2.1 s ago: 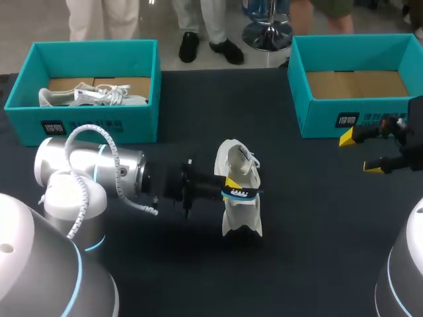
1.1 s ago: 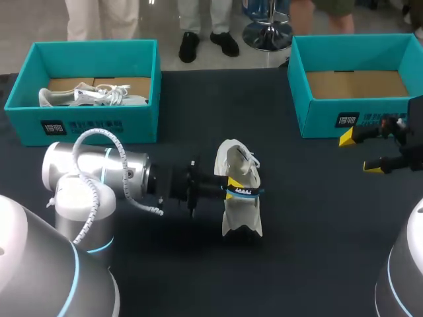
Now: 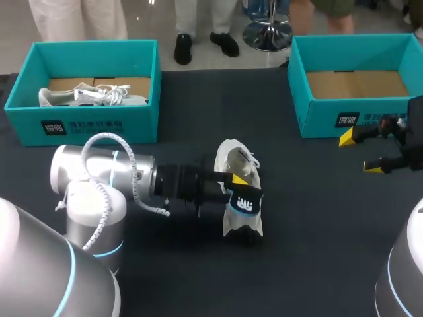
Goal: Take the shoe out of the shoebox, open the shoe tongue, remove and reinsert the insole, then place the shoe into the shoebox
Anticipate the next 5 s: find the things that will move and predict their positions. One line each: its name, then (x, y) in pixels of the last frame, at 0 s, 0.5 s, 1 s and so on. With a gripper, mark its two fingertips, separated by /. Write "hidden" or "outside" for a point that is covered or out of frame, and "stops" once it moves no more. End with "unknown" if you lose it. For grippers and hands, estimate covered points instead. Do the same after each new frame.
black and blue insole: (245, 197) (243, 193) (243, 192) (243, 190) (242, 188) (242, 186) stops
robot's left gripper: (246, 186)/(245, 197) (241, 192)/(241, 195) (241, 189)/(241, 192) (243, 185)/(243, 188) (240, 184)/(239, 196) (239, 188)/(239, 190) (241, 189)/(241, 191) (241, 188)/(240, 194) (240, 193)/(239, 195) (241, 189)/(241, 191) (240, 190)/(240, 195)

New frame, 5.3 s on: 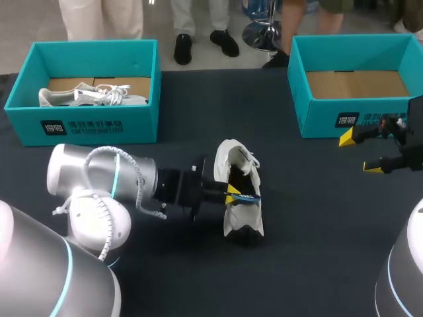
robot's left gripper: (238, 195)/(238, 197) (241, 189)/(240, 193) (240, 188)/(238, 196) (238, 193)/(238, 194) (240, 186)/(238, 193) (237, 195)/(237, 198) (240, 194)/(239, 195) (241, 190)/(238, 201) (234, 190)/(232, 197) (232, 191)/(232, 192) (222, 189)/(222, 189)

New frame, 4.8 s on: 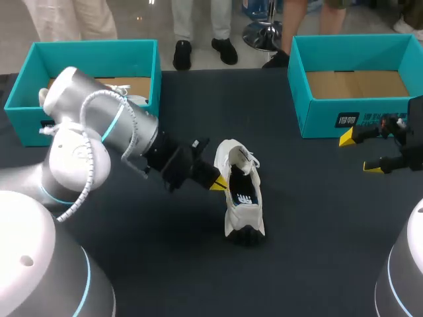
robot's left gripper: (226, 187)/(226, 188) (219, 185)/(219, 185) (216, 188)/(216, 188) (218, 182)/(218, 182) (233, 184)/(233, 184) (245, 188)/(244, 188) (245, 192)/(245, 192) (241, 200)/(240, 200) (243, 196)/(243, 197) (239, 205)/(238, 205) (245, 215)/(244, 215)

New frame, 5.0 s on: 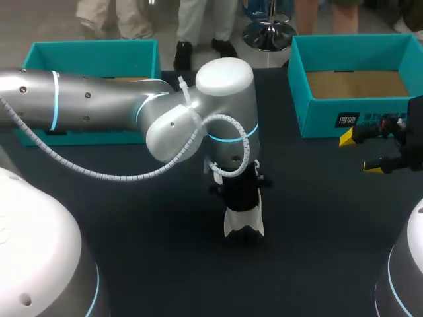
robot's left gripper: (245, 215)/(244, 215) (248, 204)/(248, 204) (243, 202)/(242, 203) (249, 201)/(249, 201) (245, 213)/(244, 214) (246, 209)/(246, 209) (242, 187)/(242, 187) (244, 181)/(235, 182) (257, 179)/(224, 182) (256, 177)/(222, 178) (259, 166)/(224, 168)

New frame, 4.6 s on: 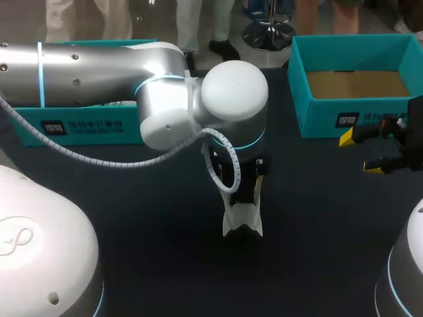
robot's left gripper: (256, 175)/(221, 177) (259, 164)/(225, 165) (249, 141)/(216, 143) (237, 129)/(229, 130) (231, 144)/(230, 144) (230, 159)/(229, 159) (229, 150)/(228, 150) (236, 160)/(235, 160) (234, 160)/(234, 160) (235, 171)/(235, 171) (234, 170)/(233, 170)

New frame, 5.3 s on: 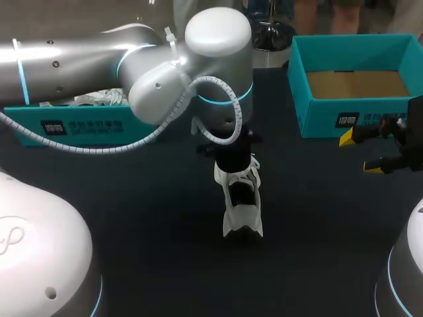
robot's left gripper: (232, 170)/(232, 170) (234, 173)/(234, 173) (237, 175)/(237, 175) (240, 176)/(240, 176) (246, 177)/(246, 177) (244, 184)/(244, 185) (246, 189)/(244, 213) (245, 202)/(243, 237) (242, 211)/(242, 244) (247, 219)/(248, 242) (246, 225)/(247, 237)

